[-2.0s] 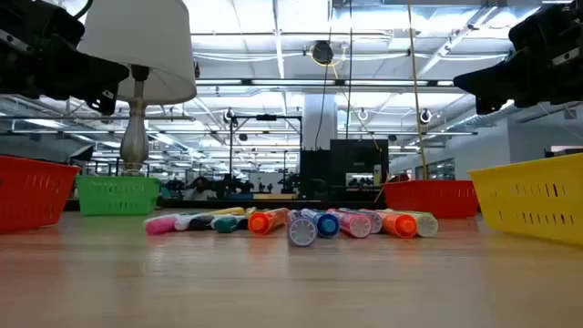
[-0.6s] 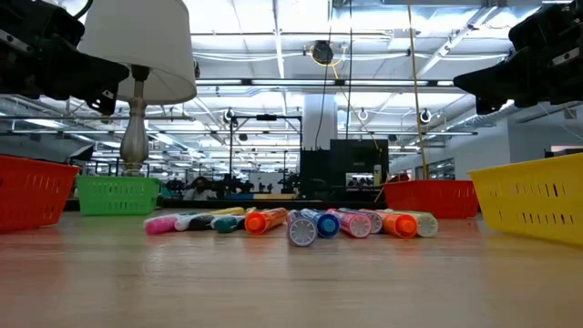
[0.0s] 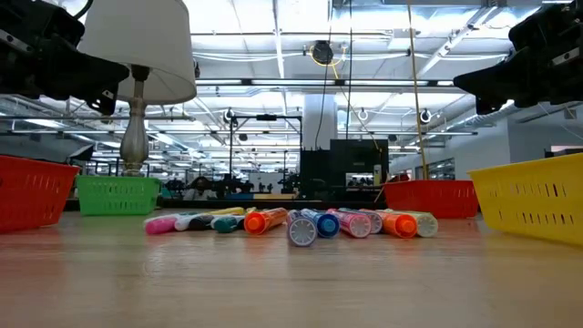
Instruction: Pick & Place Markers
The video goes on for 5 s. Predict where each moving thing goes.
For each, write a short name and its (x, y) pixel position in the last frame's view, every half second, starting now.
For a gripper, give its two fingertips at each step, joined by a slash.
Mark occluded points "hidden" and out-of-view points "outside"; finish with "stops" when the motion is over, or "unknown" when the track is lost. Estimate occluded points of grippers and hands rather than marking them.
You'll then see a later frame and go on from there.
robot's right gripper: (454, 109)/(454, 109) (454, 109)/(454, 109) (452, 80)/(452, 80) (451, 68)/(451, 69) (414, 39)/(408, 60) (374, 139)/(381, 147) (408, 186)/(419, 185) (407, 204)/(418, 203) (415, 220)/(426, 218) (402, 216)/(415, 215) (402, 231)/(415, 228)

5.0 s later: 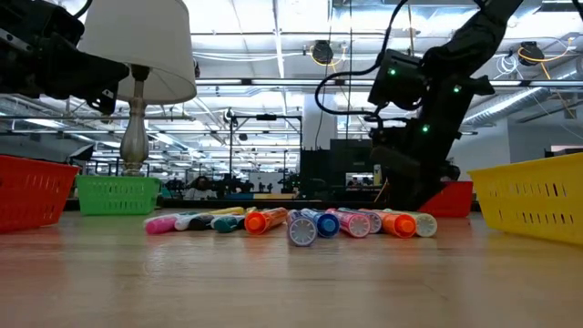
light green capped marker: (386, 213) (386, 213) (386, 213) (395, 213) (403, 202) (383, 163) (348, 115) (325, 85) (320, 67) (317, 51) (315, 41)
robot's left gripper: (128, 72)/(125, 70) (128, 72)/(125, 70) (128, 72)/(125, 70) (128, 72)/(125, 70) (128, 72)/(125, 70) (128, 72)/(125, 70) (128, 71)/(125, 69) (129, 42)/(125, 40) (145, 43)/(143, 41) (187, 66)/(185, 54) (273, 30)/(278, 18)
robot's right gripper: (402, 231)/(415, 228) (411, 237)/(422, 234) (417, 237)/(419, 236) (417, 236)/(418, 235) (403, 199)/(404, 199) (382, 163)/(383, 164) (339, 107)/(340, 108) (322, 79)/(322, 80) (319, 67)/(319, 68) (316, 53)/(316, 54) (315, 39)/(315, 40)

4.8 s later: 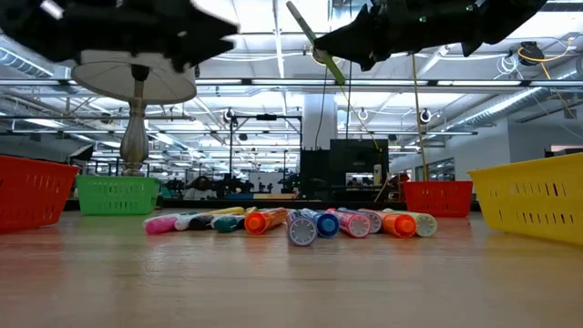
light green capped marker: (315, 43) (314, 38) (313, 35) (313, 35) (311, 32) (254, 50) (175, 94) (118, 139) (118, 159) hidden hidden
robot's left gripper: (239, 40)/(242, 26) (290, 18)/(297, 5) (321, 27)/(328, 12) (319, 26)/(325, 15) (322, 21)/(323, 19) (275, 38)/(276, 36) (159, 99)/(161, 98) (131, 141)/(134, 141) (127, 164)/(130, 165) (121, 172)/(125, 173) (115, 171)/(126, 174)
robot's right gripper: (316, 45)/(315, 46) (315, 38)/(315, 39) (315, 38)/(315, 39) (315, 36)/(315, 38) (315, 35)/(315, 37) (326, 67)/(330, 76) (366, 83)/(375, 85) (372, 82)/(381, 84) stops

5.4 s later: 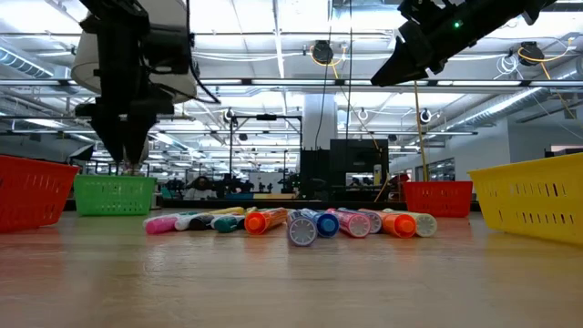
black capped marker: hidden hidden hidden hidden hidden hidden hidden (373, 190) (354, 145) (330, 90) (303, 50)
robot's left gripper: (118, 161)/(132, 162) (241, 39)/(243, 26) (255, 46)/(256, 35) stops
robot's right gripper: (373, 83)/(380, 85) (370, 84)/(376, 89) (357, 141)/(363, 143) (360, 207)/(368, 203) (364, 220)/(373, 217) (374, 225)/(378, 223) (376, 225)/(377, 224) (368, 198)/(368, 198) (355, 137)/(355, 137) (325, 88)/(325, 89) (297, 28)/(298, 29)

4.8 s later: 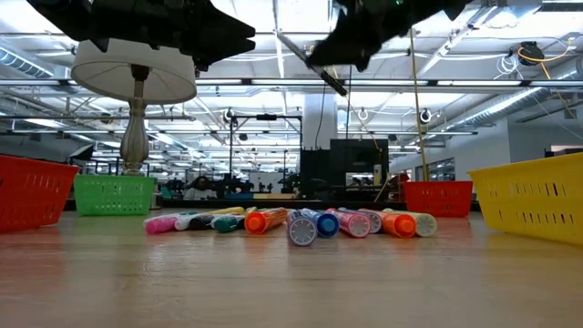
black capped marker: (311, 63) (292, 31) (290, 26) (290, 24) (290, 24) (291, 23) (281, 29) (243, 55) hidden hidden hidden
robot's left gripper: (255, 44)/(254, 32) (260, 19)/(257, 4) (265, 10)/outside (294, 3)/outside (296, 6)/outside (296, 5)/outside (295, 4)/(294, 1) (230, 68)/(231, 67) (148, 131)/(150, 130) (133, 145)/(136, 145) (127, 160)/(137, 160)
robot's right gripper: (308, 58)/(308, 60) (288, 23)/(288, 24) (287, 18)/(287, 19) (287, 18)/(287, 19) (286, 16)/(287, 17) (286, 13)/(287, 14) (293, 30)/(294, 35) (362, 75)/(365, 82) (376, 53)/(378, 63) stops

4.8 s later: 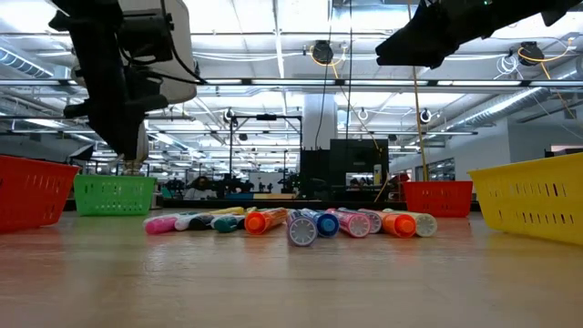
blue capped marker: hidden hidden hidden hidden hidden hidden hidden hidden hidden (328, 136) (325, 80)
robot's left gripper: (128, 159)/(134, 159) (161, 133)/(171, 130) (228, 23)/(224, 10) (224, 22)/(217, 10) (223, 29)/(215, 19) (224, 29)/(215, 19) (224, 30)/(216, 19) (224, 30)/(216, 19) (224, 30)/(216, 19) (224, 31)/(216, 20) (225, 34)/(220, 22)
robot's right gripper: (377, 52)/(378, 62) (377, 52)/(379, 62) (355, 80)/(360, 88) (309, 141)/(319, 146) (305, 205)/(317, 204) (317, 213)/(329, 210) (337, 219)/(349, 215) (345, 219)/(348, 218) (351, 221)/(352, 221) (333, 152)/(334, 152) (325, 83)/(326, 84)

